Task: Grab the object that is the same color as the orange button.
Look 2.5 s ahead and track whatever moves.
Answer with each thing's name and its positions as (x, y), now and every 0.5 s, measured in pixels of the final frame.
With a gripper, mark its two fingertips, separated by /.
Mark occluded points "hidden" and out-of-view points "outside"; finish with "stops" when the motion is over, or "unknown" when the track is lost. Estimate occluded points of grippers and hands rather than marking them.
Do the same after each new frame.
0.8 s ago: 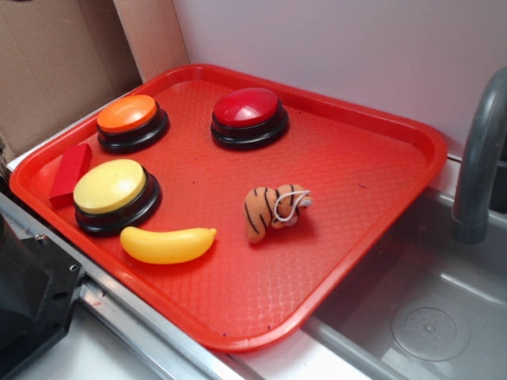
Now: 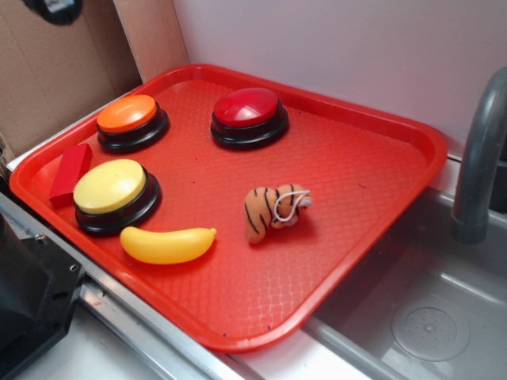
orange plush tiger: (274, 211) (274, 211) (274, 211) (273, 213) (278, 215) (239, 153)
robot's right gripper: (55, 3)/(80, 22) (195, 68)/(204, 109) (269, 155)/(280, 201) (284, 199)/(293, 245) (285, 211)/(292, 246) (228, 132)/(244, 155)

